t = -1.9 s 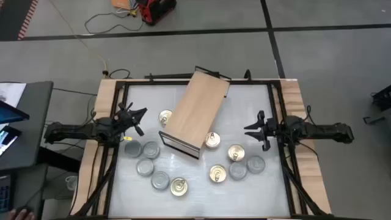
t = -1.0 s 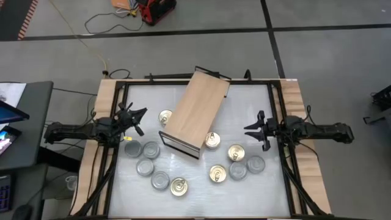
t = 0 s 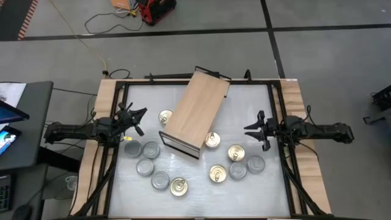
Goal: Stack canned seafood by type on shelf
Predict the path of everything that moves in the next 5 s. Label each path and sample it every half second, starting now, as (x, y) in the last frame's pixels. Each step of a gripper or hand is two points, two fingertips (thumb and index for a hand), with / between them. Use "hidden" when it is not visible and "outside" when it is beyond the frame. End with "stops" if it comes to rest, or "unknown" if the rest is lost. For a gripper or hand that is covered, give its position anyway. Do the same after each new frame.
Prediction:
gold pull-tab can: (236, 153) (236, 153) (236, 153) (236, 153) (236, 153) (237, 150) (238, 146) (239, 141) (235, 134) (235, 134) (234, 131)
robot's left gripper: (147, 110)/(147, 110) (148, 110)/(148, 110) (150, 114)/(150, 114) (152, 121)/(152, 121) (151, 135)/(151, 135) (151, 133)/(150, 137) (153, 128)/(152, 132) (154, 128)/(154, 132) (154, 122)/(154, 127) (153, 115)/(154, 122) (153, 115)/(154, 123)
robot's right gripper: (244, 133)/(244, 128) (244, 133)/(244, 128) (245, 133)/(244, 128) (245, 133)/(244, 130) (241, 141)/(242, 138) (237, 148)/(239, 143) (239, 148)/(239, 145) (244, 138)/(244, 138) (245, 126)/(247, 124) (236, 139)/(242, 131) (232, 141)/(241, 134)

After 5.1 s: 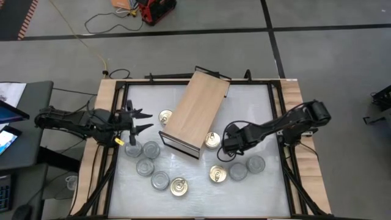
gold pull-tab can: (233, 130) (239, 126) (239, 117) (239, 115) hidden hidden (229, 107) (229, 108) (230, 106) (230, 101) (211, 91)
robot's right gripper: (232, 142)/(241, 135) (239, 139)/(242, 134) (246, 136)/(247, 134) (243, 131)/(245, 116) (243, 123)/(237, 110) (244, 122)/(234, 112) (246, 118)/(235, 110) (245, 117)/(236, 111) (243, 119)/(237, 114) (234, 107)/(232, 98) (209, 93)/(213, 89)

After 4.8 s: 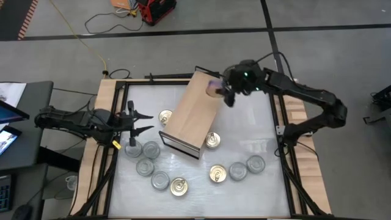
gold pull-tab can: (214, 89) (206, 94) (208, 93) stops
silver can: (256, 164) (256, 164) (256, 164) (256, 164) (256, 164) (256, 164) (256, 164) (256, 164) (256, 164) (250, 151) (249, 150)
robot's right gripper: (216, 92)/(219, 85) (206, 94)/(210, 92) (212, 85)/(218, 82) (221, 119)/(224, 107) (230, 152)/(232, 141) (254, 157)/(255, 148) (255, 157)/(255, 153) (254, 156)/(254, 154) (256, 155)/(256, 153) (256, 139)/(256, 137) (252, 138)/(253, 134)

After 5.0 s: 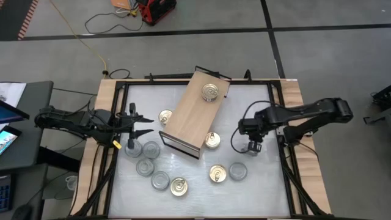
silver can: (249, 150) hidden hidden (229, 131) (215, 125) (196, 118) (196, 121) stops
silver can: (238, 171) (238, 171) (238, 171) (238, 171) (238, 171) (238, 171) (238, 171) (238, 171) (238, 171) (239, 172) (243, 161)
hand on the right: outside outside outside outside outside outside outside outside (367, 117)/(366, 122) (355, 96)/(355, 102) (367, 66)/(367, 71)
robot's right gripper: (252, 138)/(253, 134) (253, 155)/(256, 142) (251, 156)/(253, 146) (243, 146)/(244, 140) (209, 121)/(209, 115) (197, 121)/(196, 111) (201, 131)/(200, 116) (232, 159)/(234, 147) (240, 168)/(242, 160) (243, 164)/(243, 163) (250, 150)/(251, 149)

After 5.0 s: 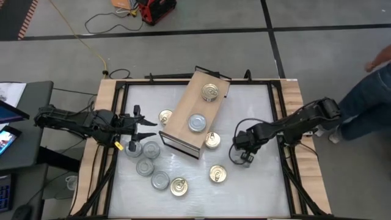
silver can: (243, 161) (238, 160) hidden hidden hidden (227, 132) (210, 122) (199, 120) stops
hand on the right: (367, 66)/(367, 71) (359, 69)/(361, 73) (364, 74)/(364, 78) (359, 74)/(360, 78) (359, 72)/(361, 76) (359, 71)/(361, 74) (358, 73)/(360, 77) (357, 76)/(359, 80) (355, 80)/(357, 84) (354, 83)/(355, 87) (353, 83)/(355, 87)
robot's left gripper: (158, 126)/(157, 133) (157, 120)/(158, 128) (157, 116)/(158, 123) (157, 118)/(158, 125) (157, 118)/(158, 126) (157, 120)/(158, 127) (158, 123)/(157, 131) (156, 136)/(153, 143) (157, 135)/(154, 142) stops
robot's right gripper: (250, 150)/(251, 149) (247, 156)/(248, 150) (239, 165)/(241, 152) (237, 165)/(240, 153) (239, 158)/(240, 152) (237, 139)/(238, 133) (216, 122)/(216, 117) (202, 122)/(201, 116) (201, 119)/(200, 114) (202, 122)/(200, 113) (203, 126)/(201, 115)

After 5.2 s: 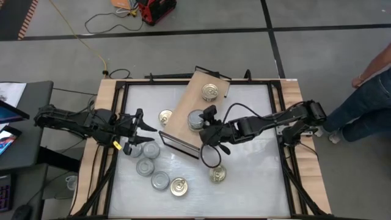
gold pull-tab can: (218, 174) (218, 174) (218, 174) (218, 174) (218, 174) (218, 174) (222, 165) (223, 155) (222, 156) hidden hidden
hand on the right: (353, 83)/(354, 87) (354, 87)/(356, 91) (349, 95)/(351, 100) (354, 94)/(356, 98) (359, 92)/(361, 96) (358, 93)/(361, 97) (357, 95)/(360, 99) (356, 99)/(359, 102) (358, 91)/(358, 95) (361, 71)/(358, 75) (365, 61)/(362, 65)
robot's right gripper: (202, 125)/(199, 114) (204, 129)/(201, 118) (209, 137)/(209, 124) (219, 166)/(223, 155) (222, 170)/(227, 162) (222, 169)/(225, 165) (233, 156)/(234, 155) (235, 145)/(236, 143) (224, 163)/(227, 153) (227, 162)/(231, 151) (231, 154)/(233, 147)

